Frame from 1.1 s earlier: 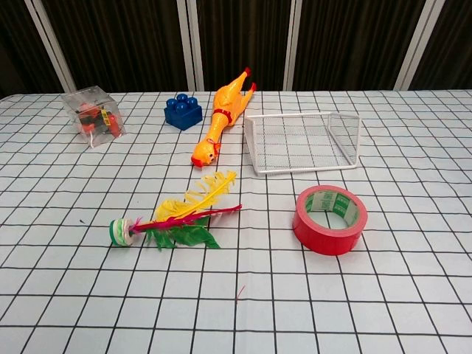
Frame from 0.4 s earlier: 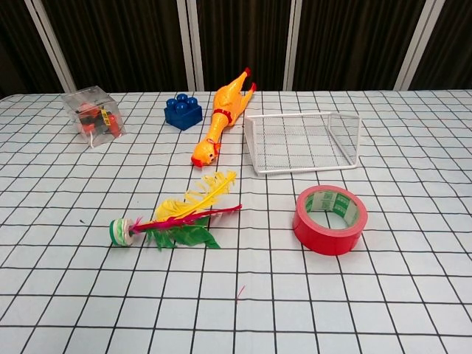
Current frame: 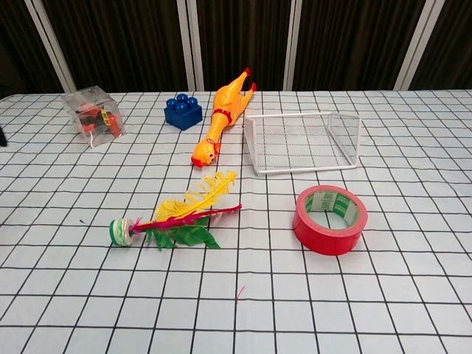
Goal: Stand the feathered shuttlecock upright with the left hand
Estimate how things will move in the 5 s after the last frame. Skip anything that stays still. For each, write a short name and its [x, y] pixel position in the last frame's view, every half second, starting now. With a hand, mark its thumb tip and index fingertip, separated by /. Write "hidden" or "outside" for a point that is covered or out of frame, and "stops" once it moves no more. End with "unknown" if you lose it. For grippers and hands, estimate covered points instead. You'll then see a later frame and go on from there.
colorful feathered shuttlecock: [178, 216] [178, 216] [178, 216] [178, 216] [178, 217] [175, 204] [167, 164] [150, 170] [135, 175] [118, 170] [116, 170]
left robot hand: outside [127, 223]/[139, 197] [170, 224]/[176, 208] [177, 222]/[179, 214] [175, 223]/[174, 218] [164, 209]/[163, 204] [142, 179]/[145, 169] [128, 177]/[128, 172] [115, 191]/[120, 154] [98, 204]/[116, 119] outside

